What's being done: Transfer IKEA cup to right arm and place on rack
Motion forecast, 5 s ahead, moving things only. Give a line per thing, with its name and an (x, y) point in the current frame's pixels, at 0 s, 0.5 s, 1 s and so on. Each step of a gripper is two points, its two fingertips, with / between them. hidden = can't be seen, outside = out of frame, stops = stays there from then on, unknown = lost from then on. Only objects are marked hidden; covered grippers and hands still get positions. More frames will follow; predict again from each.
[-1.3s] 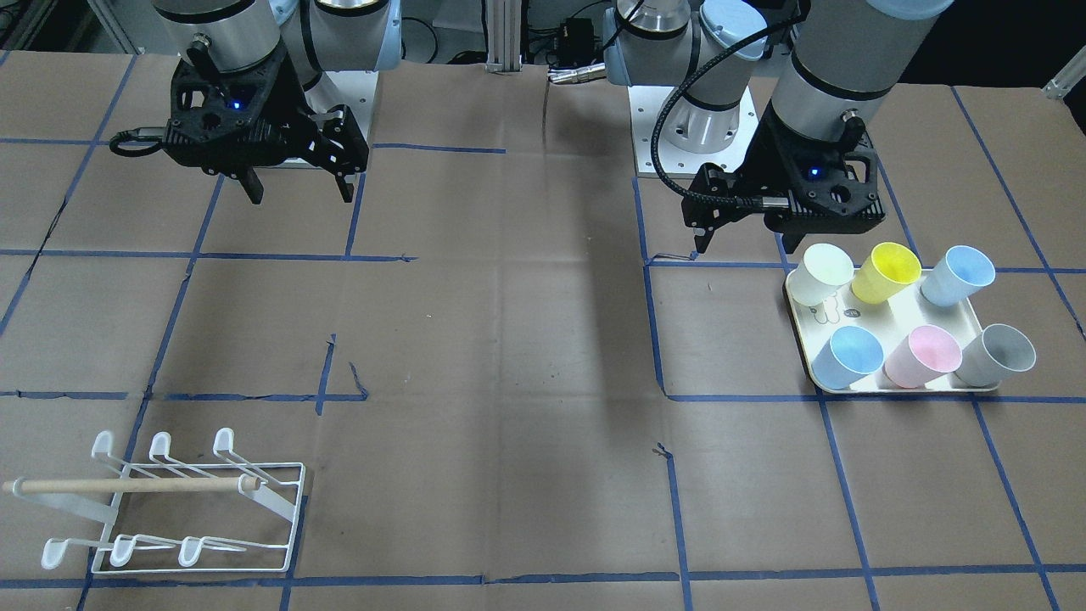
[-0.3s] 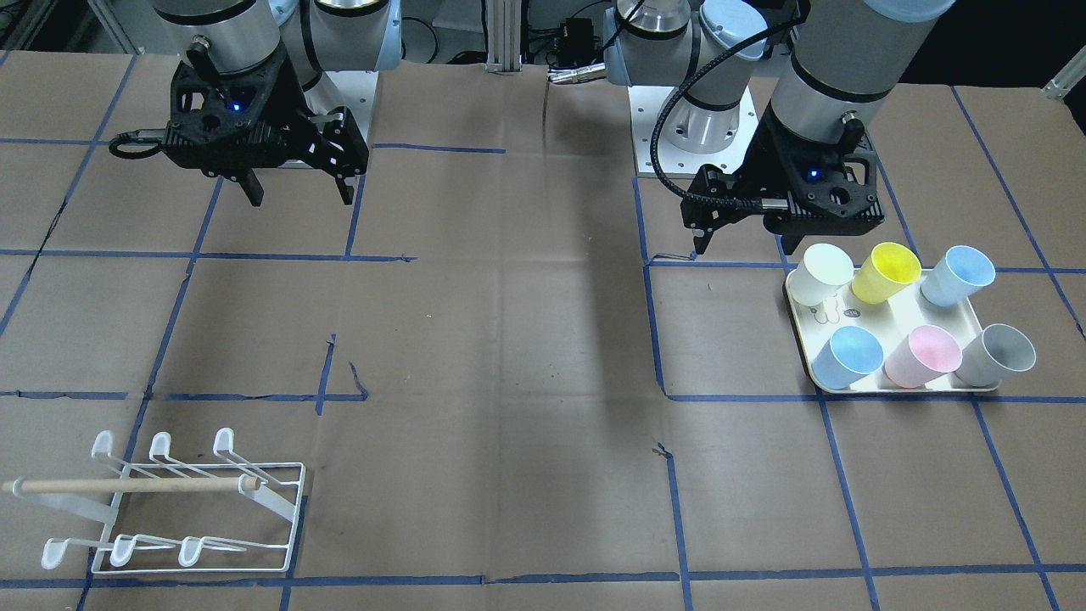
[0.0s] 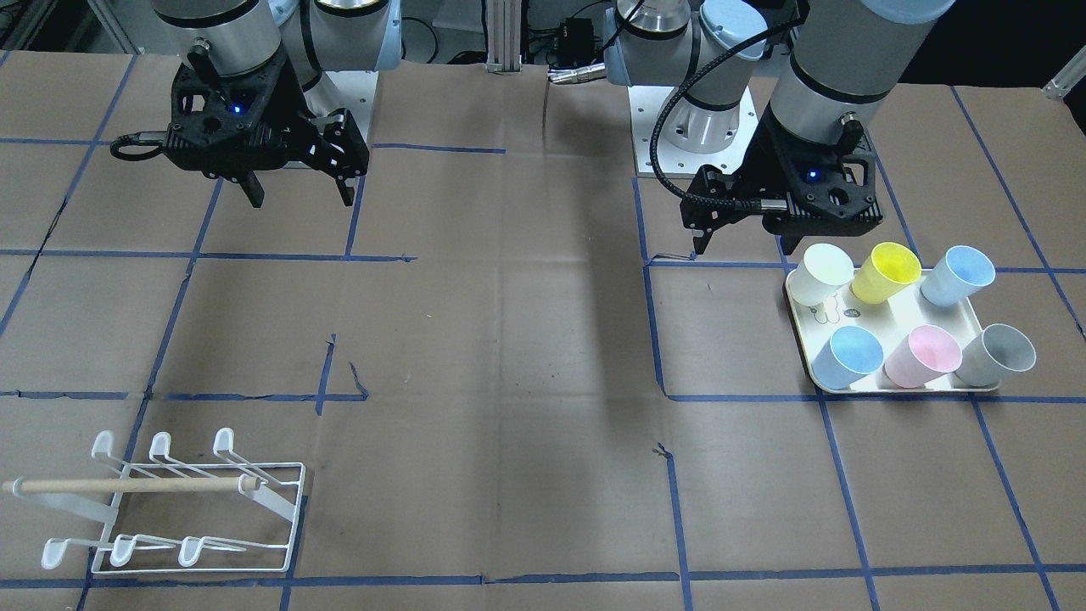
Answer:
light blue cup: (847, 358) (847, 358) (847, 358) (847, 358) (847, 358) (847, 358) (847, 358) (847, 358) (851, 358) (867, 356) (882, 355)
robot's left gripper: (780, 250)/(701, 249) (779, 247)/(700, 247) (827, 246)/(750, 250) (897, 243)/(826, 247) (918, 254)/(850, 255) (895, 302)/(833, 303) (868, 327)/(810, 329) (858, 342)/(802, 343) (855, 343)/(806, 344) (836, 347)/(831, 347) (864, 339)/(863, 339)
robot's right gripper: (347, 199)/(265, 201) (347, 200)/(266, 202) (349, 220)/(267, 222) (340, 270)/(259, 264) (340, 292)/(268, 281) (371, 286)/(317, 272) (402, 271)/(352, 264) (396, 275)/(349, 270) (365, 292)/(322, 282) (312, 308)/(276, 300) (310, 328)/(276, 317)

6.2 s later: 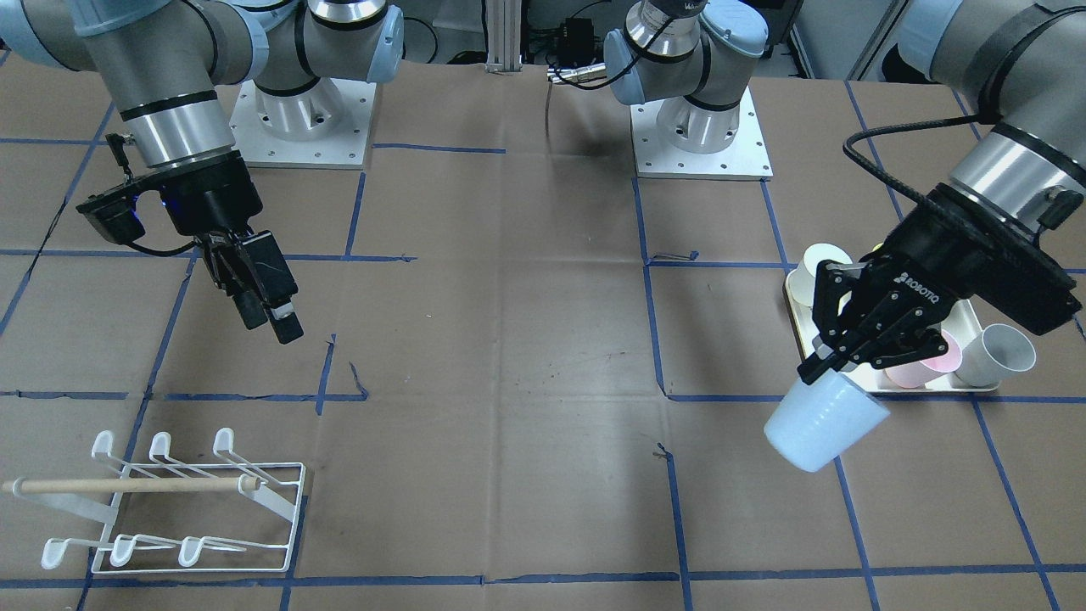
light blue cup: (825, 421) (710, 396) (595, 370) (561, 348) (543, 334) (534, 328) (526, 322) stops
robot's left gripper: (805, 382)/(803, 380) (691, 383)/(689, 382) (588, 337)/(587, 335) (545, 304)/(544, 302) (533, 298)/(532, 296) (518, 292)/(517, 290) stops
robot's right gripper: (294, 339)/(263, 326) (310, 327)/(289, 319) (359, 298)/(356, 295) (377, 269)/(384, 265) (380, 257)/(387, 259) (412, 267)/(410, 270) (443, 288)/(434, 290) (464, 301)/(450, 303) (495, 317)/(475, 318) (509, 333)/(487, 332) (514, 338)/(491, 336)

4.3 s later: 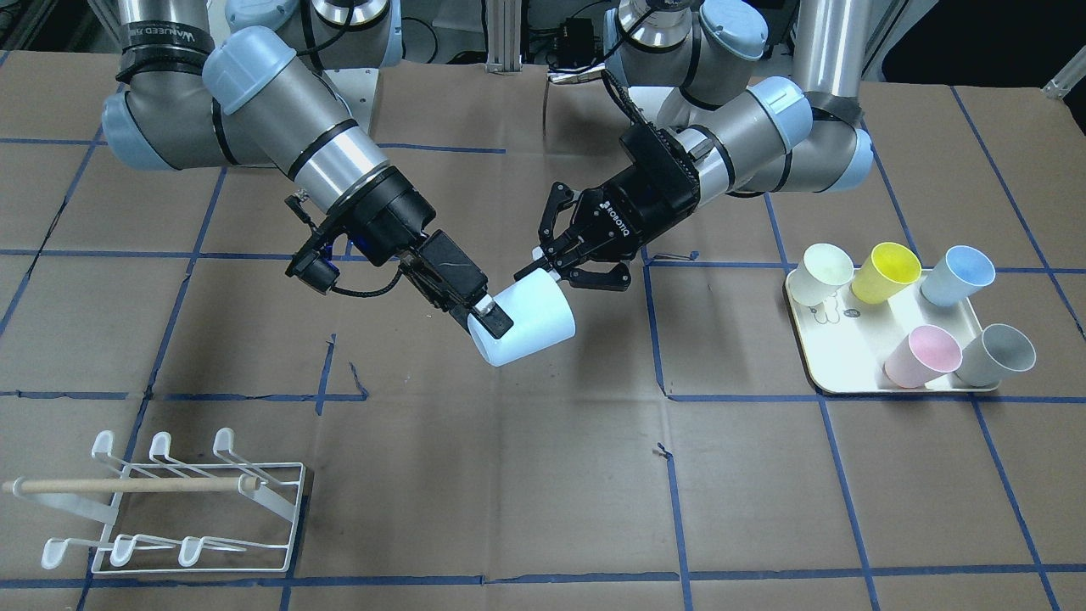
light blue cup: (521, 319) (523, 317) (524, 316) (524, 316) (525, 315) (526, 313) (527, 313) (509, 326) (491, 339) (401, 370) (289, 403)
robot's left gripper: (517, 286)/(516, 284) (517, 284)/(516, 283) (517, 284)/(516, 282) (517, 284)/(516, 282) (518, 284)/(517, 283) (524, 295)/(515, 282) (541, 307)/(517, 274) (605, 309)/(578, 277) (657, 318)/(624, 283) (749, 391)/(687, 350) (821, 420)/(746, 400)
robot's right gripper: (505, 328)/(483, 327) (512, 337)/(490, 335) (516, 341)/(494, 338) (517, 343)/(497, 339) (521, 344)/(505, 342) (521, 343)/(505, 340) (522, 341)/(506, 339) (516, 345)/(500, 343) (476, 365)/(465, 360) (396, 393)/(390, 389) (281, 420)/(256, 430)

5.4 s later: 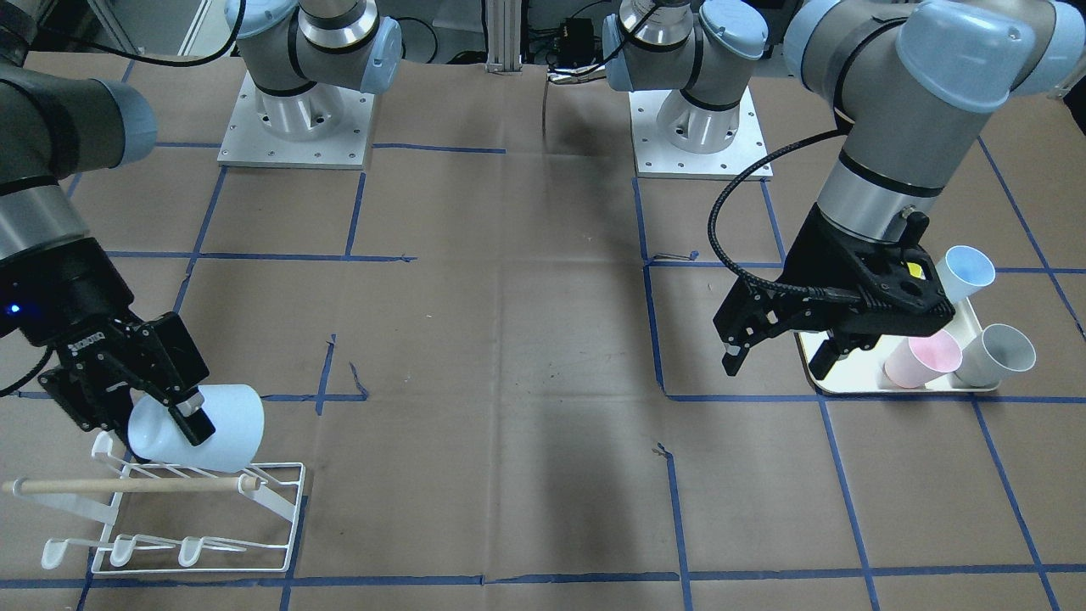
light blue cup: (197, 426) (109, 482) (142, 529) (165, 545) (187, 557) (204, 566) stops
white cup: hidden (820, 275) (820, 275) (820, 275) (820, 275) (820, 275) (820, 275) (820, 275) (820, 275) (823, 275) (862, 274)
robot's left gripper: (812, 375)/(733, 371) (812, 285)/(732, 290) (799, 226)/(721, 231) (822, 208)/(751, 213) (861, 208)/(798, 212) (876, 220)/(816, 219) (855, 254)/(799, 253) (839, 269)/(787, 270) (825, 265)/(776, 266) (808, 269)/(795, 269) (826, 270)/(825, 270)
robot's right gripper: (203, 440)/(155, 457) (124, 494)/(57, 512) (162, 546)/(95, 564) (178, 575)/(113, 594) (191, 572)/(128, 589) (206, 559)/(118, 581) (214, 553)/(123, 579) (206, 507)/(107, 529) (250, 414)/(190, 415) (328, 348)/(310, 349) (371, 325)/(375, 327)

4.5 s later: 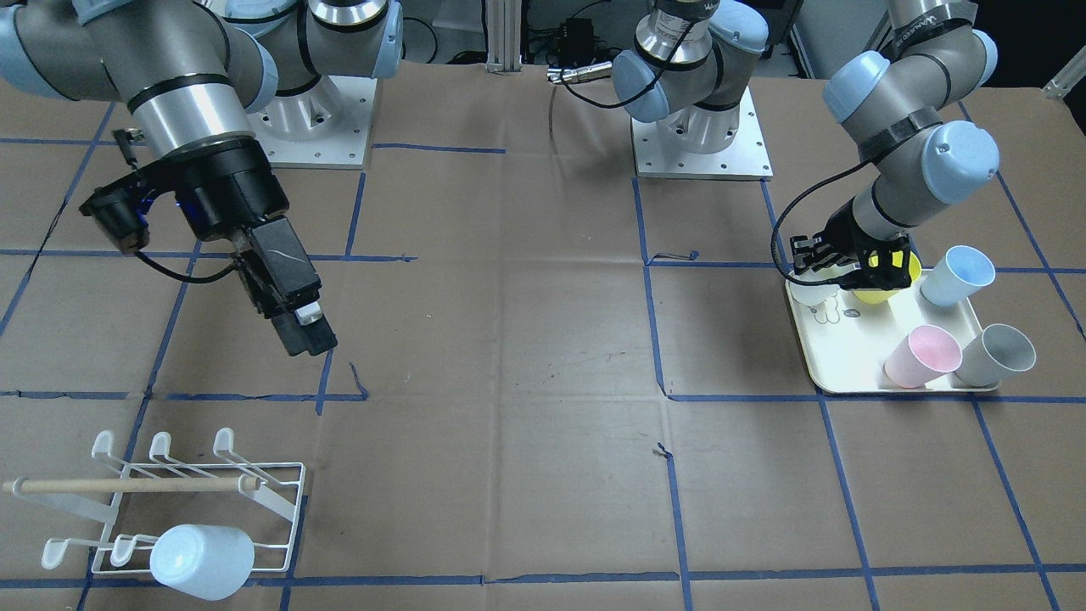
white cup: (820, 275) (859, 274) (891, 282) (901, 322) (855, 355) (736, 380) (646, 345) (579, 315) (537, 294) stops
robot's left gripper: (810, 269)/(792, 269) (823, 270)/(822, 270) (884, 257)/(882, 257) (909, 290)/(906, 290) (853, 329)/(851, 327) (718, 345)/(716, 342) (616, 310)/(615, 307) (558, 283)/(557, 281) (531, 267)/(530, 265) stops
robot's right gripper: (321, 351)/(301, 352) (369, 326)/(371, 329) (393, 313)/(406, 312) (396, 311)/(412, 309) (392, 312)/(402, 314) (392, 314)/(396, 317) (392, 315)/(394, 320) (407, 326)/(407, 328) (437, 316)/(435, 319) (462, 313)/(457, 315) (481, 317)/(473, 319)

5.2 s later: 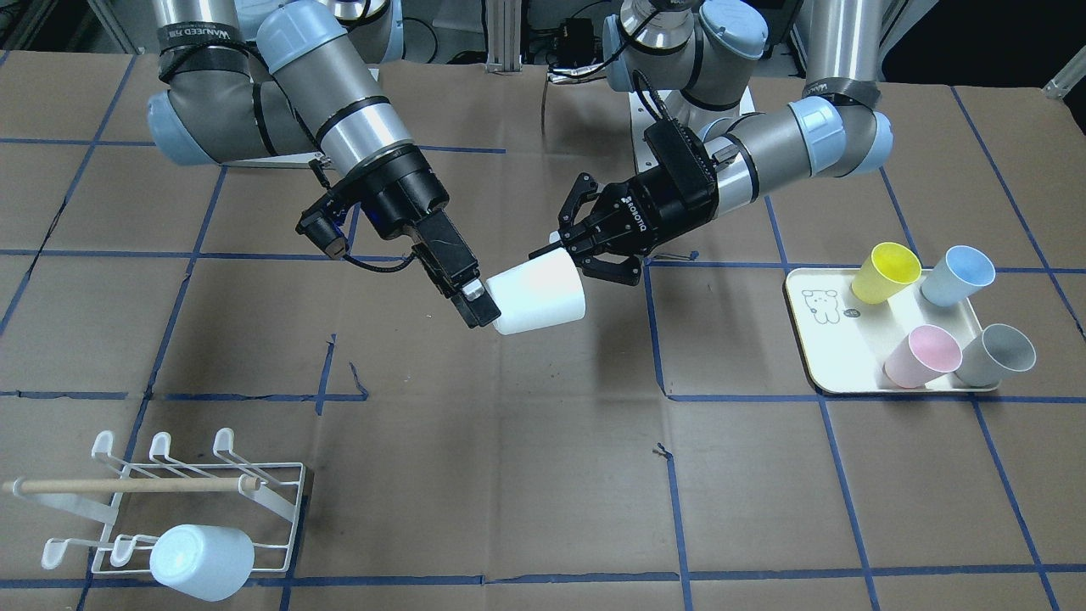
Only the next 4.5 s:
white cup: (536, 294) (536, 294) (536, 294) (536, 294) (536, 294) (537, 292) (539, 290) (529, 294) (505, 305) (482, 317)
robot's left gripper: (531, 266)/(530, 264) (531, 266)/(530, 264) (531, 266)/(530, 264) (531, 267)/(530, 265) (531, 267)/(530, 265) (531, 267)/(530, 265) (533, 270)/(530, 265) (550, 293)/(524, 239) (601, 306)/(559, 235) (694, 347)/(638, 279)
robot's right gripper: (490, 318)/(481, 321) (505, 323)/(493, 324) (511, 324)/(497, 324) (524, 322)/(510, 323) (530, 322)/(514, 322) (532, 326)/(520, 326) (533, 328)/(522, 328) (533, 329)/(522, 329) (532, 330)/(521, 330) (486, 353)/(478, 353)

